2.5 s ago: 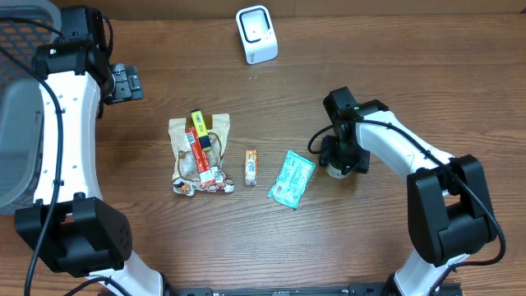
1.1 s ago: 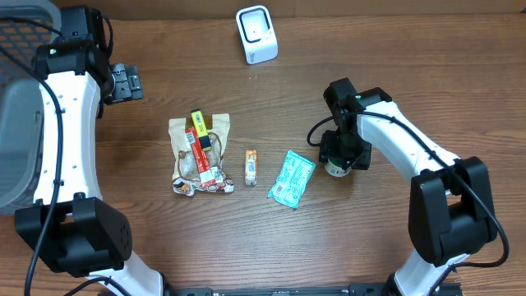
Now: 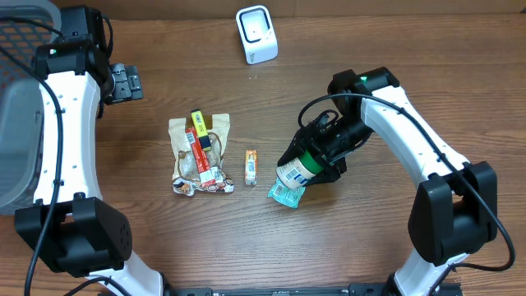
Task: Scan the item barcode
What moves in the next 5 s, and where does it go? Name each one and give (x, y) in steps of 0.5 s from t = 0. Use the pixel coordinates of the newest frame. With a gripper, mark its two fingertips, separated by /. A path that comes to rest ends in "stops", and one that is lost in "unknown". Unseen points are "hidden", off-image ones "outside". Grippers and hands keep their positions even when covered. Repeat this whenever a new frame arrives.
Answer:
white jar with green lid: (299, 170) (297, 171) (298, 173) (294, 170) (283, 183) (273, 196) (268, 193) (277, 164) hidden (275, 12) hidden
robot's right gripper: (282, 167)/(302, 184) (278, 167)/(296, 187) (278, 169)/(297, 190) (275, 165)/(293, 188) (269, 171)/(287, 193) (250, 197)/(272, 216) (251, 191)/(272, 203) (262, 162)/(285, 165) (275, 72)/(302, 65) (259, 7)/outside outside

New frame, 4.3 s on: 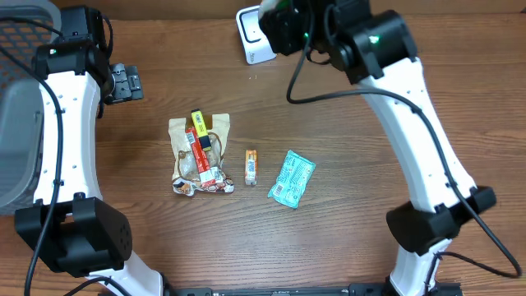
white jar with green lid: (275, 12) hidden hidden (250, 8) (249, 10) (250, 12) (250, 12) hidden (383, 79) (387, 107) (391, 135)
robot's right gripper: (265, 26)/(292, 14) outside (240, 6)/outside (243, 0)/outside (244, 16)/(265, 10) (245, 21)/(266, 14) (248, 17)/(269, 10) outside (368, 88)/(396, 88) (380, 136)/(403, 141) (371, 144)/(408, 152)

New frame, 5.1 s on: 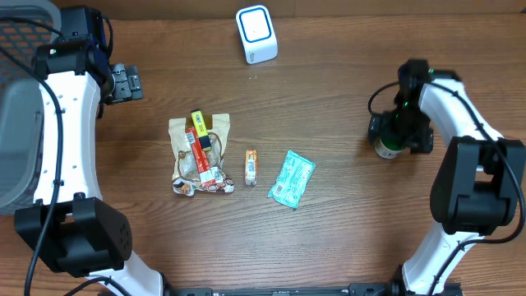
robot's right gripper: (374, 139)/(412, 148) (356, 104)/(381, 111) (298, 140)/(315, 142) (247, 160)/(264, 157) (232, 151)/(249, 148) (234, 154)/(251, 151) (227, 162)/(244, 158) (250, 145)/(269, 145) (264, 160)/(275, 160) (249, 172)/(261, 171) (245, 167)/(257, 165)

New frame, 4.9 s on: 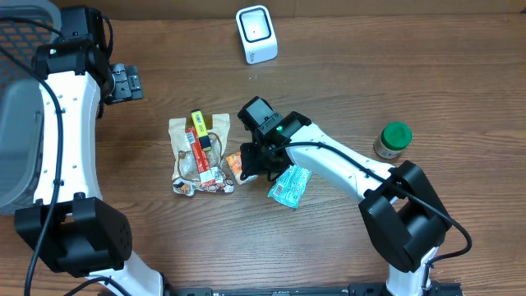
small orange and white packet: (242, 167) (242, 167) (242, 167) (243, 170) (245, 173) (247, 171) (252, 156) (252, 153) (252, 153) stops
robot's right gripper: (245, 170)/(258, 168) (249, 167)/(257, 165) (249, 165)/(256, 163) (251, 168)/(253, 168) (252, 170)/(254, 169) (258, 173)/(258, 173) (257, 151)/(258, 150) (252, 144)/(262, 142) (262, 148)/(272, 147) (259, 152)/(264, 152) (256, 152)/(261, 152)

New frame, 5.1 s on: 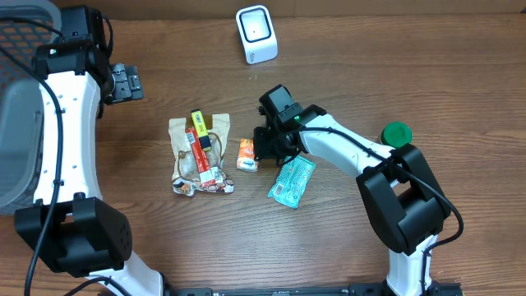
small orange and white packet: (248, 155) (248, 156) (250, 155) (264, 139) (284, 103) hidden hidden hidden hidden hidden (249, 20)
robot's right gripper: (256, 152)/(261, 153) (253, 155)/(263, 155) (259, 158)/(259, 158) (276, 139)/(276, 139) (293, 107)/(293, 107) (317, 31)/(317, 31) outside outside (258, 14)/(258, 14) (254, 21)/(254, 21) (258, 23)/(258, 23)

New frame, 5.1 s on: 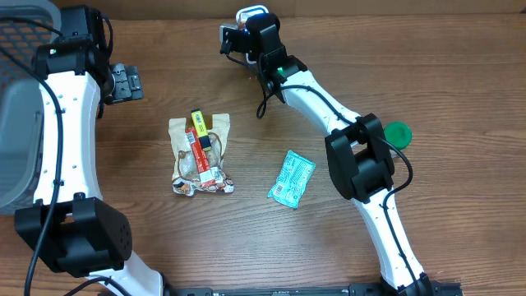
small orange and white packet: (249, 20) hidden (249, 18) (289, 5) (346, 91) (340, 119) (343, 133) stops
robot's right gripper: (259, 22)/(259, 22) (264, 22)/(264, 22) (264, 18)/(264, 18) (309, 2)/(309, 2) (351, 90)/(352, 90) (344, 119)/(344, 119) (338, 126)/(351, 125) (332, 125)/(347, 125) (335, 127)/(350, 127) (335, 135)/(349, 135) (335, 126)/(352, 125)

